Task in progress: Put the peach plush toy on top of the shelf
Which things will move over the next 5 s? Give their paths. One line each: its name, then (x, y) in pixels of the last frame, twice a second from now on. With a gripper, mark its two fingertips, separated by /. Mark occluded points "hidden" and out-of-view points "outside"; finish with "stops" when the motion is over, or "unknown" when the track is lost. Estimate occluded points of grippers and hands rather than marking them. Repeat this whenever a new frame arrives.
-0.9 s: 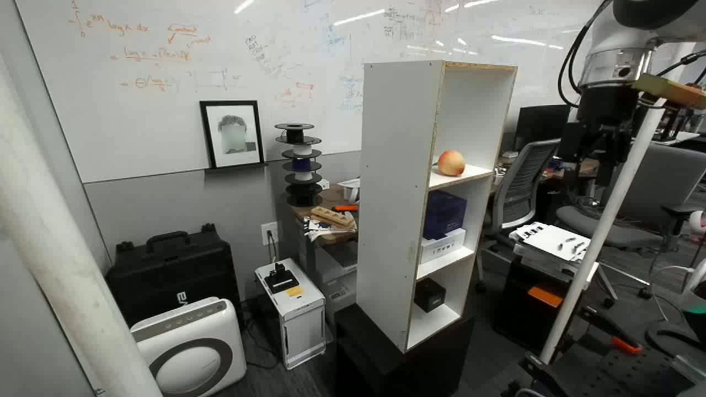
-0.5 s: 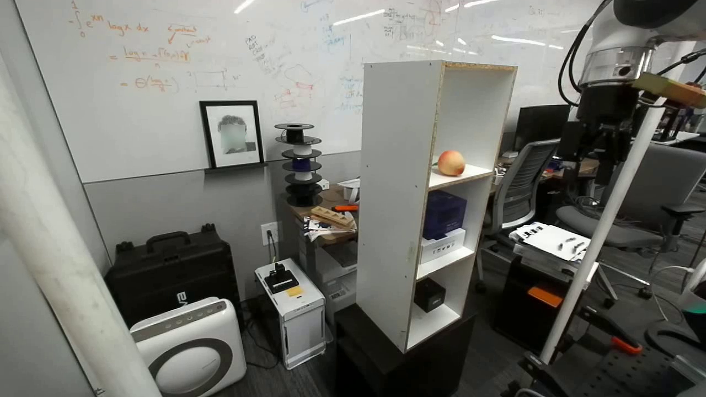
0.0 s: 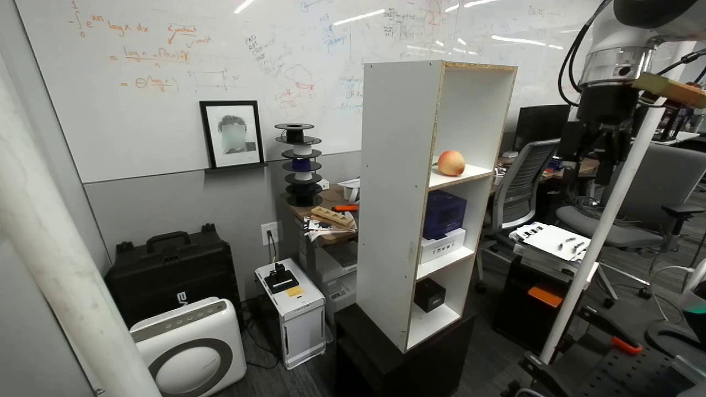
peach plush toy: (451, 163) (451, 163) (451, 163) (451, 163) (452, 163) (453, 163) (473, 163) (520, 137) (547, 48) (528, 28) (493, 38)
black robot gripper: (566, 184)/(601, 185) (556, 181)/(591, 182) (507, 164)/(540, 168) (465, 154)/(495, 158) (453, 159)/(481, 161) (441, 163)/(467, 164) (459, 165)/(484, 165) (502, 139)/(531, 141) (527, 47)/(560, 58) (511, 22)/(543, 39) (482, 28)/(511, 48)

